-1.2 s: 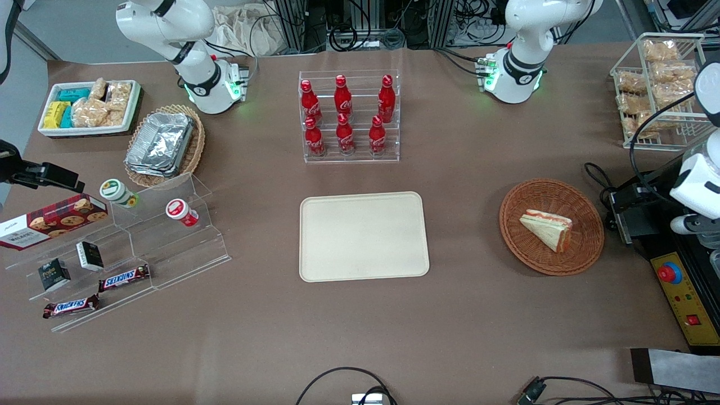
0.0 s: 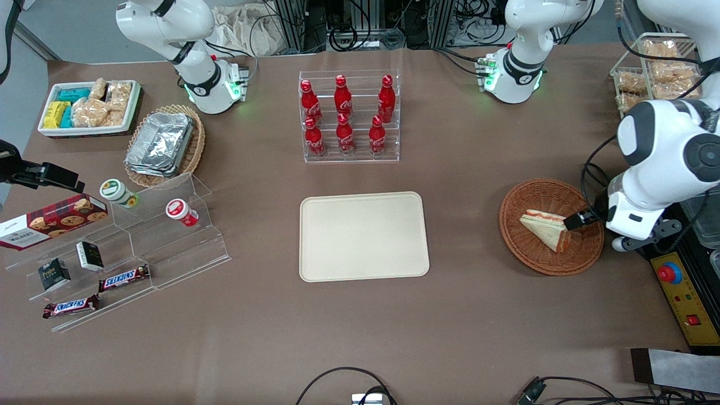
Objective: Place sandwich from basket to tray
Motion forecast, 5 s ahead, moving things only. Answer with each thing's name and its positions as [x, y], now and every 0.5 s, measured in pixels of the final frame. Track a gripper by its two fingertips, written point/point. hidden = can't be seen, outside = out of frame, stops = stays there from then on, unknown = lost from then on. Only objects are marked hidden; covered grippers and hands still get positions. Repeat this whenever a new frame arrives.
wrapped triangular sandwich: [547, 228] [547, 228] [547, 228] [547, 228] [555, 223] [578, 214] [538, 214] hidden hidden hidden hidden
gripper: [569, 226]/[601, 213] [556, 227]/[584, 214] [552, 235]/[578, 222] [547, 235]/[570, 223] [552, 229]/[563, 224] [592, 220]/[600, 217] [544, 213]/[553, 213] [449, 234]/[457, 235] [410, 241]/[417, 242] [405, 241]/[411, 242] [397, 235]/[416, 235]

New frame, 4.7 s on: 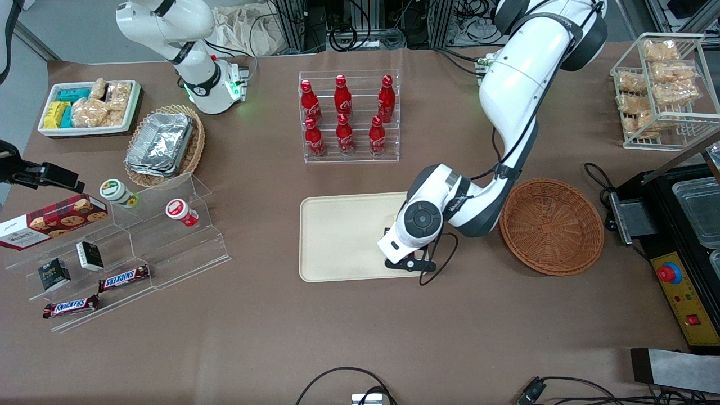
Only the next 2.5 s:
gripper: [404, 238]/[411, 239] [399, 232]/[427, 231] [442, 221]/[477, 216] [511, 209]/[547, 204] [575, 191]/[616, 182] [603, 181]/[648, 176]

